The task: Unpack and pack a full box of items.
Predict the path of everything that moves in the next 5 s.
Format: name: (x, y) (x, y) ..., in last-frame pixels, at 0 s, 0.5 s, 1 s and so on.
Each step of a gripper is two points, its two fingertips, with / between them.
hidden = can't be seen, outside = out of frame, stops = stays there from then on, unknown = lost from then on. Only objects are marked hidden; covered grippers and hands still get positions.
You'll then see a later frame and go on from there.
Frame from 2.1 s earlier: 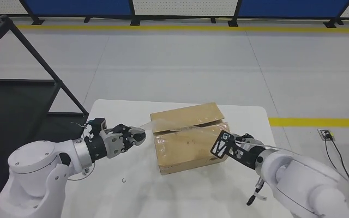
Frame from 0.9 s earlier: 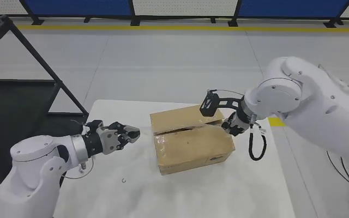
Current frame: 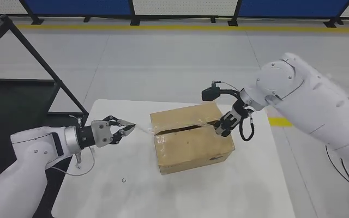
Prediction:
clear tape strip: (178, 126) (179, 127) (181, 128) (184, 129) (185, 129) (185, 130) (185, 130) (185, 131) (183, 132) (180, 133) (178, 135)
robot's left gripper: (136, 125)/(136, 124) (139, 130)/(139, 130) (141, 132)/(141, 132) (144, 133)/(144, 133) (145, 133)/(145, 133) (145, 133)/(145, 132) (145, 136)/(145, 136) (146, 147)/(143, 125) (141, 155)/(136, 117) (136, 153)/(128, 115) (133, 151)/(123, 114)
robot's right gripper: (216, 133)/(216, 133) (215, 133)/(215, 133) (216, 134)/(217, 134) (218, 138)/(218, 137) (220, 139)/(220, 139) (220, 139)/(221, 138) (220, 139)/(221, 138) (218, 140)/(218, 140) (218, 141)/(218, 141) (218, 139)/(218, 139) (216, 137)/(216, 137)

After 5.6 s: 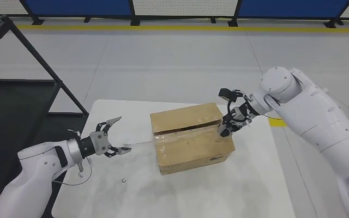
clear tape strip: (174, 136) (178, 129) (181, 129) (184, 130) (187, 130) (188, 130) (187, 128) (186, 127) (185, 125) stops
robot's left gripper: (131, 152)/(119, 115) (136, 148)/(126, 111) (140, 146)/(131, 109) (146, 144)/(138, 108) (150, 144)/(144, 109) (150, 144)/(144, 109) (148, 143)/(141, 109) (143, 144)/(134, 109) (141, 144)/(131, 110) (142, 145)/(133, 110) (144, 145)/(135, 111)
robot's right gripper: (217, 132)/(218, 132) (216, 130)/(216, 130) (222, 128)/(223, 128) (226, 127)/(226, 127) (230, 125)/(230, 125) (231, 125)/(231, 125) (228, 123)/(228, 124) (229, 124)/(229, 124) (227, 121)/(227, 121) (229, 121)/(229, 121) (225, 116)/(225, 116)

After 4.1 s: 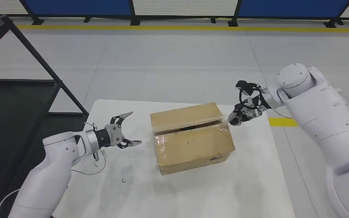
clear tape strip: (186, 124) (189, 126) (187, 122) (184, 115) (181, 111) (176, 112) (169, 105) (172, 107) (173, 107) (159, 110) (158, 107)
robot's left gripper: (141, 144)/(131, 110) (142, 145)/(133, 110) (144, 146)/(135, 111) (147, 151)/(137, 116) (148, 154)/(139, 118) (147, 157)/(138, 120) (153, 162)/(146, 123) (139, 154)/(127, 118) (118, 150)/(101, 116) (120, 153)/(102, 118) (126, 156)/(110, 120)
robot's right gripper: (227, 120)/(228, 120) (229, 120)/(229, 121) (223, 113)/(223, 114) (218, 104)/(218, 104) (210, 92)/(210, 93) (195, 98)/(196, 98) (183, 88)/(183, 88) (181, 83)/(181, 83) (183, 89)/(183, 89) (166, 88)/(166, 88) (163, 83)/(163, 83)

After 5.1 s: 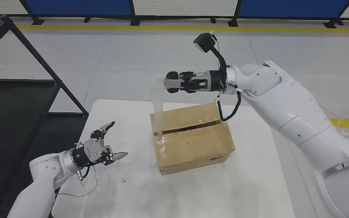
clear tape strip: (158, 107) (156, 105) (154, 102) (155, 103) (158, 103) (161, 106) (160, 106) (159, 106) (164, 102) (162, 105) (172, 106)
robot's left gripper: (128, 156)/(113, 120) (134, 160)/(120, 122) (147, 156)/(131, 122) (157, 139)/(147, 122) (151, 131)/(151, 131) (148, 134)/(140, 123) (159, 149)/(138, 117) (165, 143)/(150, 118) (155, 128)/(155, 127) (140, 119)/(140, 119) (139, 116)/(139, 115)
robot's right gripper: (164, 83)/(164, 83) (160, 86)/(160, 86) (159, 79)/(159, 79) (161, 78)/(161, 78) (165, 78)/(165, 77) (170, 78)/(170, 78) (167, 74)/(167, 74) (165, 76)/(165, 76) (173, 76)/(173, 76) (185, 85)/(181, 80) (213, 99)/(203, 88)

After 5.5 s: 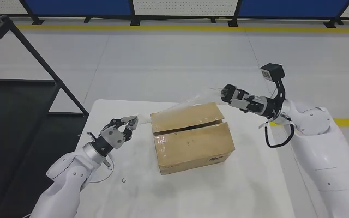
clear tape strip: (181, 106) (188, 106) (190, 107) (184, 138) (183, 144) (182, 144) (182, 144) (183, 144) (183, 144) (184, 141) (186, 137)
robot's left gripper: (138, 115)/(137, 115) (142, 116)/(142, 116) (143, 116)/(143, 116) (146, 120)/(145, 120) (147, 119)/(147, 119) (145, 120)/(145, 120) (146, 122)/(146, 122) (147, 124)/(147, 123) (147, 125)/(146, 124) (145, 125)/(144, 124) (142, 124)/(142, 124)
robot's right gripper: (231, 103)/(222, 91) (241, 105)/(232, 94) (246, 105)/(237, 93) (251, 100)/(242, 90) (224, 140)/(214, 123) (217, 156)/(211, 136) (218, 164)/(230, 135) (212, 164)/(225, 132) (215, 151)/(216, 148) (214, 151)/(216, 147) (219, 143)/(219, 143)

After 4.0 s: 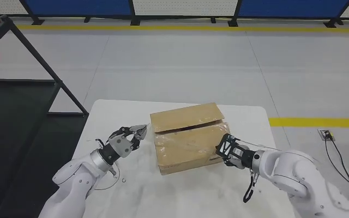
clear tape strip: (183, 144) (184, 141) (186, 137) (188, 133) (187, 129) (186, 126) (186, 126) (187, 127) stops
robot's left gripper: (147, 125)/(146, 124) (145, 125)/(144, 124) (142, 124)/(142, 124) (140, 126)/(140, 126) (141, 129)/(140, 129) (141, 130)/(141, 130) (143, 132)/(143, 132) (144, 133)/(144, 133) (146, 134)/(146, 134) (149, 138)/(145, 132) (147, 139)/(142, 131)
robot's right gripper: (215, 151)/(216, 148) (214, 151)/(216, 147) (219, 143)/(219, 143) (229, 132)/(229, 132) (226, 120)/(226, 120) (226, 115)/(226, 114) (223, 114)/(223, 113) (224, 112)/(225, 112) (225, 115)/(225, 114) stops

